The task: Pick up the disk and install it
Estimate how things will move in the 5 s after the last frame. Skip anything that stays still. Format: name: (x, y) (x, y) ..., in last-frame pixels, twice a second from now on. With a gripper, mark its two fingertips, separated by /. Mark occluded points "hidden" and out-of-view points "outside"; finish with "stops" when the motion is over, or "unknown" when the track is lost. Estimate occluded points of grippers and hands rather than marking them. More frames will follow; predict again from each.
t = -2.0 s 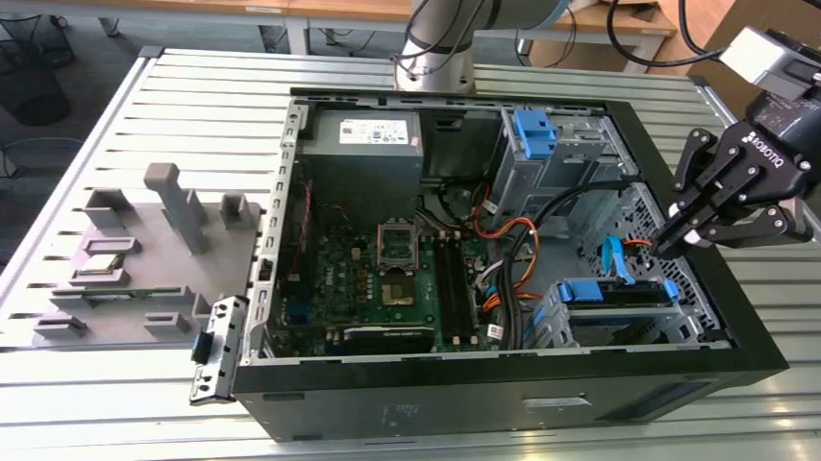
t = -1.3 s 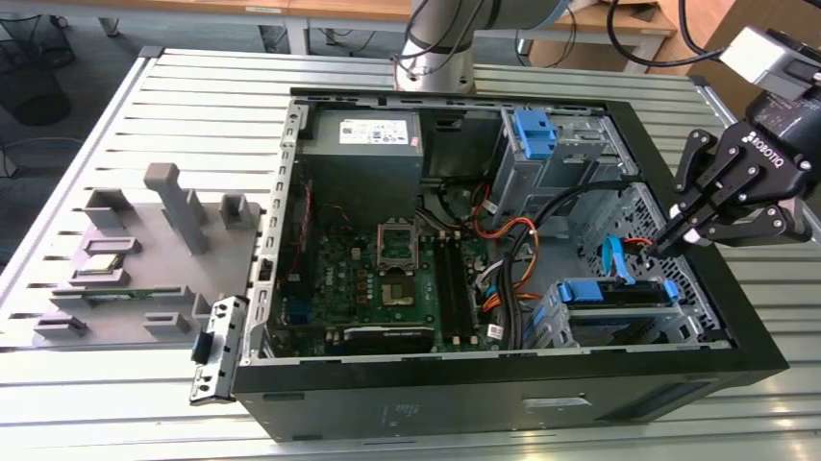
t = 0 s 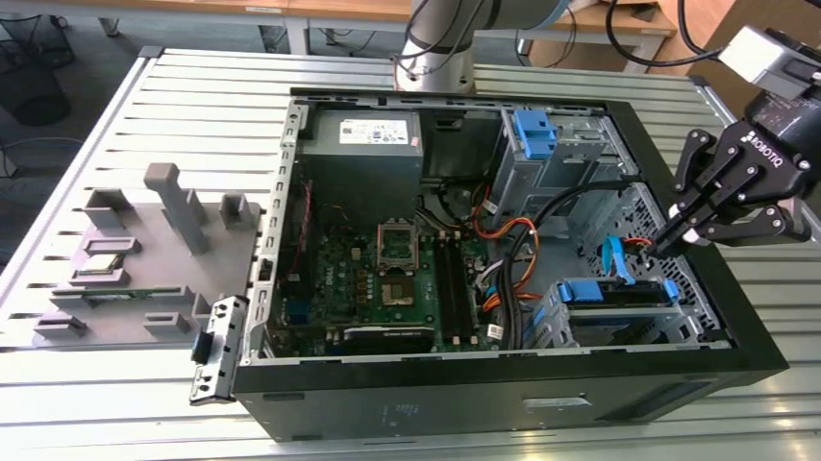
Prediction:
black power connector with orange wires: (647, 254) (644, 255) (643, 257) (643, 259) (644, 261) (644, 263) (644, 266) (646, 268) (648, 271) stops
gripper: (667, 244)/(670, 250) (661, 246)/(665, 251) (659, 247)/(663, 253) (661, 249)/(664, 255) (662, 251)/(666, 257) (661, 254)/(664, 259) (660, 257)/(664, 262) (661, 260)/(665, 266) (665, 264)/(668, 270) stops

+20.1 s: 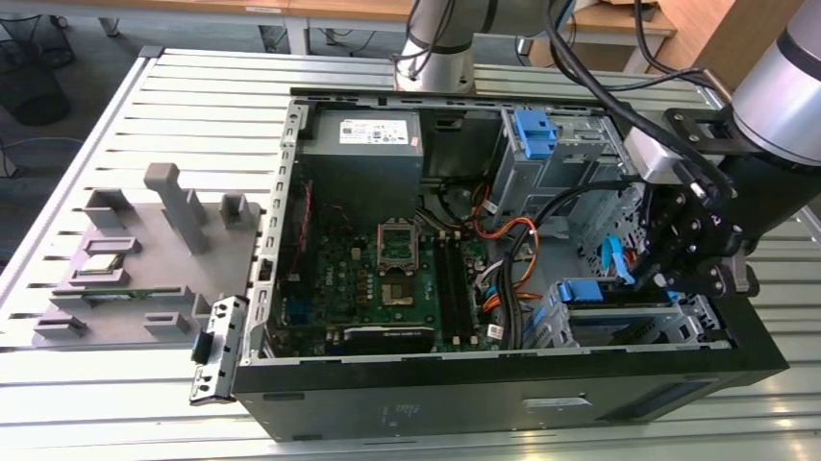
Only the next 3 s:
gripper: (645, 274)/(651, 287) (649, 270)/(655, 283) (655, 264)/(661, 277) (659, 259)/(666, 272) (660, 258)/(666, 272) (658, 258)/(665, 272) (650, 259)/(656, 272)

